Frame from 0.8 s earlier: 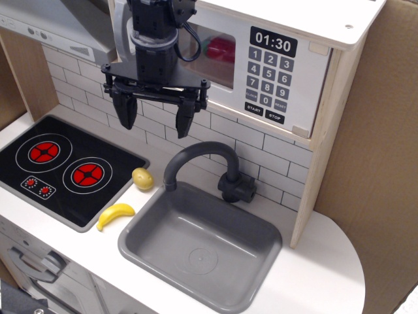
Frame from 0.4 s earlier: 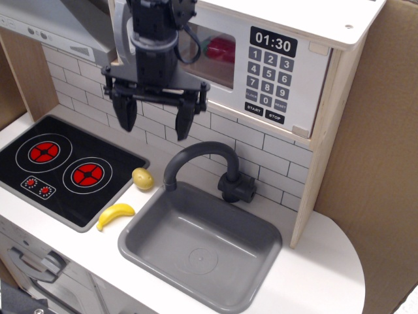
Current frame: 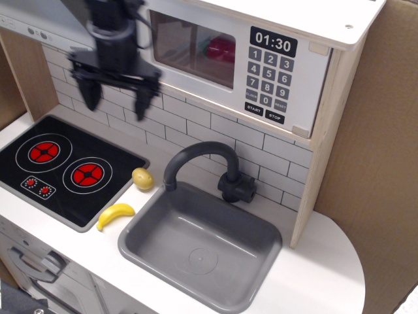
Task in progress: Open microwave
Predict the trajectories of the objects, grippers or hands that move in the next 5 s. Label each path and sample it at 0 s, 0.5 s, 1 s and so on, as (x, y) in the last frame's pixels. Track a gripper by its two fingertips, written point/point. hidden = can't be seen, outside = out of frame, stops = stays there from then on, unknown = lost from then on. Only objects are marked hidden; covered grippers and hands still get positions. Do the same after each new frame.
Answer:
white microwave door: (213, 60) (213, 60) (213, 60) (212, 61) (210, 63) (207, 66) (203, 72) (198, 79) (194, 86) (193, 96) (195, 123)
black gripper: (91, 110)/(140, 120) (95, 86)/(138, 96) (98, 62)/(136, 71) (100, 45)/(133, 53) (99, 55)/(123, 61) (97, 65)/(113, 69) (94, 52)/(117, 53) (90, 34)/(125, 31) (87, 15)/(133, 9) (98, 64)/(145, 66) (118, 113)/(166, 123)

